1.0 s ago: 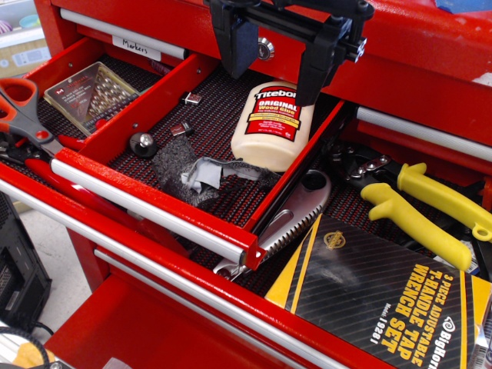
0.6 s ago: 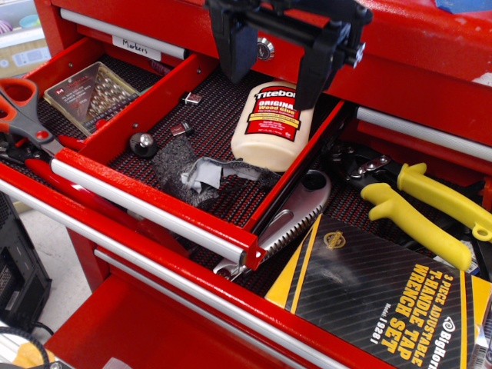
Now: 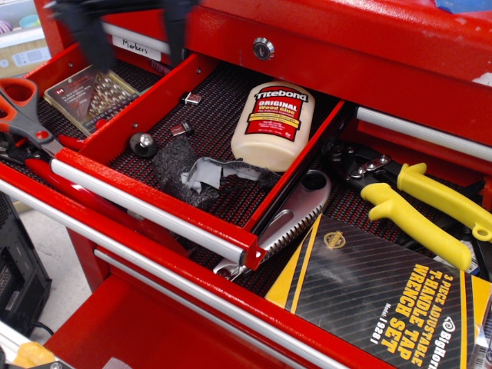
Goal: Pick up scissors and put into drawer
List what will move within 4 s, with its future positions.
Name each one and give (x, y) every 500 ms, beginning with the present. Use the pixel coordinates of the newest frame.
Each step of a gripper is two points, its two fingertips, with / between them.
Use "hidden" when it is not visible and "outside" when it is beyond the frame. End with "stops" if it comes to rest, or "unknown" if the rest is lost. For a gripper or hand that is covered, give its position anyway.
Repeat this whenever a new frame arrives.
orange and gray scissors: (28, 121) (28, 121) (28, 121) (28, 121) (28, 121) (27, 123) (25, 125) (11, 94) (2, 73)
black robot gripper: (103, 71)/(177, 63) (93, 77)/(163, 70) (66, 86)/(131, 75) (40, 96)/(100, 81) (23, 138)/(79, 117) (19, 159)/(65, 140) (22, 159)/(52, 150) (3, 114)/(28, 107) (0, 60)/(5, 52)

